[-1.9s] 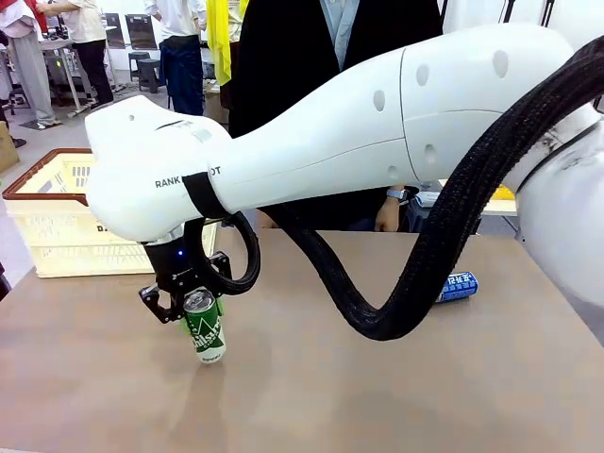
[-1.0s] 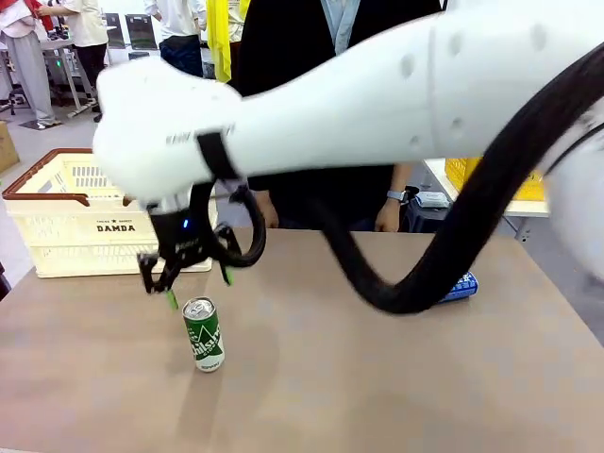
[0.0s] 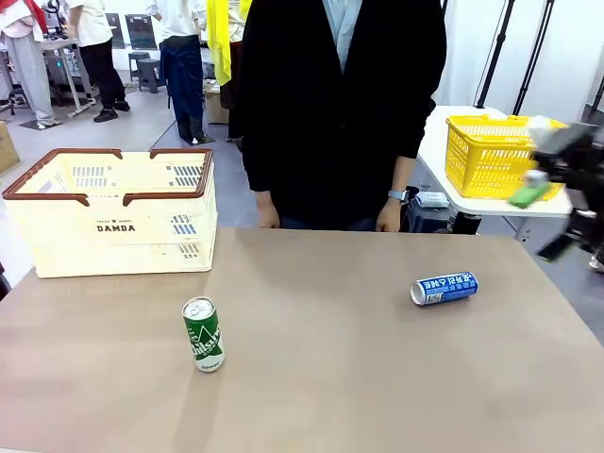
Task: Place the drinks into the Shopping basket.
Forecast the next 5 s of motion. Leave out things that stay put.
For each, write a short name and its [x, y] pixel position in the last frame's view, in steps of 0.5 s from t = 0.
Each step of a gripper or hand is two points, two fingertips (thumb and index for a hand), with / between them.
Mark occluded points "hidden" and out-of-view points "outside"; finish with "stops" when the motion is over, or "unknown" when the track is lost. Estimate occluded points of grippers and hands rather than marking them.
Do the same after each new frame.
green Chilsung soda can: hidden hidden hidden hidden hidden hidden hidden hidden hidden [508, 104] [358, 175]
hand on the left: [277, 229]/[271, 239] [277, 229]/[271, 239] [277, 229]/[270, 239] [276, 229]/[269, 239] [277, 230]/[270, 239] [279, 231]/[273, 241] [283, 233]/[276, 243] [286, 236]/[278, 246] [284, 241]/[277, 250] [307, 216]/[303, 229] [343, 166]/[349, 186]
hand on the right: [378, 230]/[386, 237] [377, 230]/[385, 237] [377, 230]/[385, 237] [377, 230]/[385, 237] [378, 230]/[385, 237] [379, 229]/[387, 236] [447, 190]/[459, 193] [539, 139]/[555, 140] [532, 137]/[547, 135] [503, 100]/[517, 87] [358, 156]/[363, 174]
robot's left gripper: outside outside outside [57, 194]/[35, 240] [204, 256]/[147, 268] [202, 272]/[144, 270] [208, 271]/[150, 272] [220, 295]/[164, 298] [232, 324]/[181, 325] [233, 330]/[183, 331] [222, 332]/[190, 332]
robot's right gripper: [545, 258]/[515, 206] outside outside outside stops

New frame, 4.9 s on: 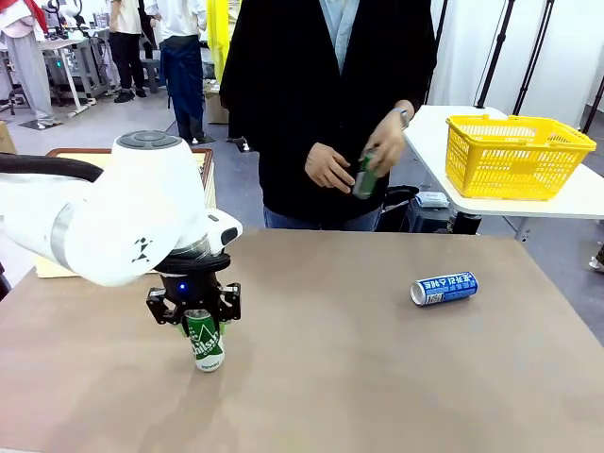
green Chilsung soda can: [204, 334] [200, 326] [142, 218] [56, 204] [4, 195] hidden hidden hidden [65, 96] [73, 104] [100, 140]
green Chilsung soda can: [367, 174] [324, 179] [296, 220] [200, 267] [142, 295] stops
hand on the left: [350, 165]/[354, 184] [316, 168]/[329, 193] [312, 223]/[294, 237] [217, 281]/[191, 279] [173, 303]/[147, 295] [207, 271]/[190, 273] [241, 240]/[233, 250] [244, 238]/[237, 248] outside [254, 239]/[246, 249] [280, 237]/[272, 248]
hand on the right: [363, 156]/[370, 169] [339, 159]/[335, 193] [384, 229]/[392, 235] [382, 226]/[386, 231] [376, 225]/[379, 230] [361, 227]/[367, 233] [347, 229]/[356, 236] [353, 230]/[361, 236] [358, 232]/[365, 240] [367, 233]/[374, 241] [388, 235]/[395, 243]
robot's left gripper: [223, 332]/[190, 333] [220, 323]/[187, 324] [167, 215]/[128, 214] [163, 215]/[124, 215] outside outside outside outside [82, 88]/[52, 99] [81, 89]/[51, 99] [111, 124]/[84, 133]

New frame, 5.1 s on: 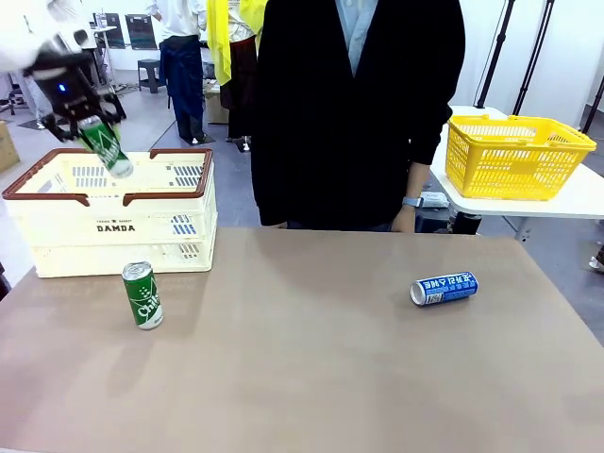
green Chilsung soda can: [106, 147] [126, 189] hidden hidden hidden hidden hidden hidden hidden hidden hidden
hand on the left: [285, 237]/[277, 247] [281, 232]/[274, 243] [277, 232]/[270, 243] [273, 231]/[266, 243] [271, 232]/[264, 243] [270, 232]/[263, 243] [269, 233]/[261, 243] [269, 234]/[261, 244] [268, 234]/[261, 244] [268, 234]/[261, 244] outside
hand on the right: [393, 235]/[399, 243] [389, 235]/[395, 243] [385, 234]/[392, 242] [381, 233]/[388, 240] stops
robot's left gripper: [117, 136]/[90, 146] [138, 184]/[112, 190] [142, 205]/[116, 207] [145, 200]/[110, 204] [146, 189]/[106, 194] [97, 88]/[62, 112] outside outside outside stops
robot's right gripper: outside outside outside outside outside outside outside outside outside outside [556, 255]/[519, 207]

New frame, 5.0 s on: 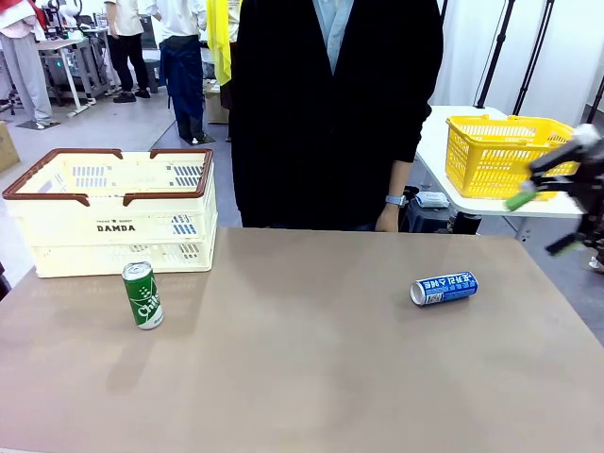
robot's right gripper: [556, 255]/[519, 207] [495, 238]/[451, 227] [464, 282]/[425, 274] [466, 267]/[427, 259] [471, 262]/[439, 272] [423, 260]/[420, 280] [451, 289]/[482, 314] [442, 268]/[457, 296] [446, 258]/[460, 289] [440, 279]/[457, 308] [435, 290]/[452, 316]

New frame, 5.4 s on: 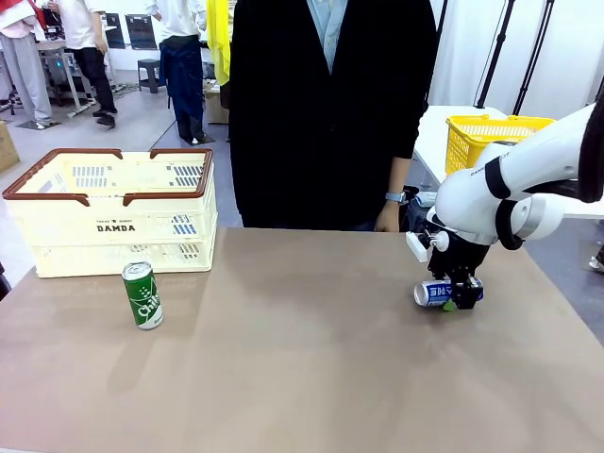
blue Pocari Sweat can: [448, 292] [452, 289] [478, 262] [521, 219] [516, 222] [412, 236] [307, 251] [279, 280] [271, 313] [268, 312] [265, 311]
robot's right gripper: [435, 296]/[446, 312] [438, 300]/[446, 312] [463, 279]/[469, 290] [503, 235]/[508, 247] [499, 238]/[504, 251] [458, 247]/[458, 260] [325, 263]/[315, 276] [253, 291]/[252, 307] [260, 317]/[263, 334] [256, 318]/[257, 333] [257, 319]/[257, 334]

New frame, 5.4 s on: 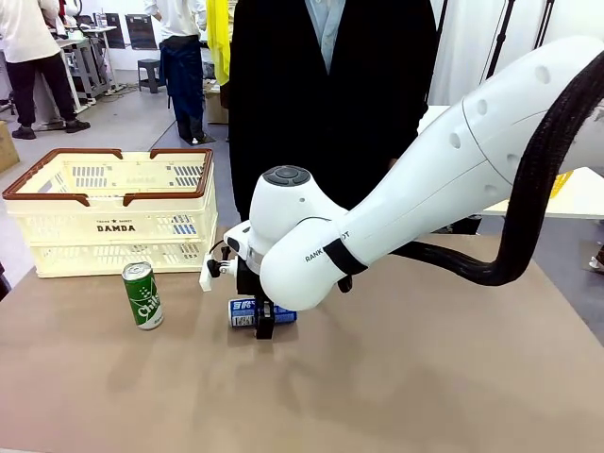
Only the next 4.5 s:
robot's left gripper: outside outside outside outside outside outside outside outside [141, 126]/[105, 170] [266, 241]/[212, 232]
robot's right gripper: [256, 308]/[257, 335] [257, 303]/[258, 338] [258, 300]/[258, 335] [277, 248]/[279, 282] [422, 203]/[426, 214] outside outside outside stops

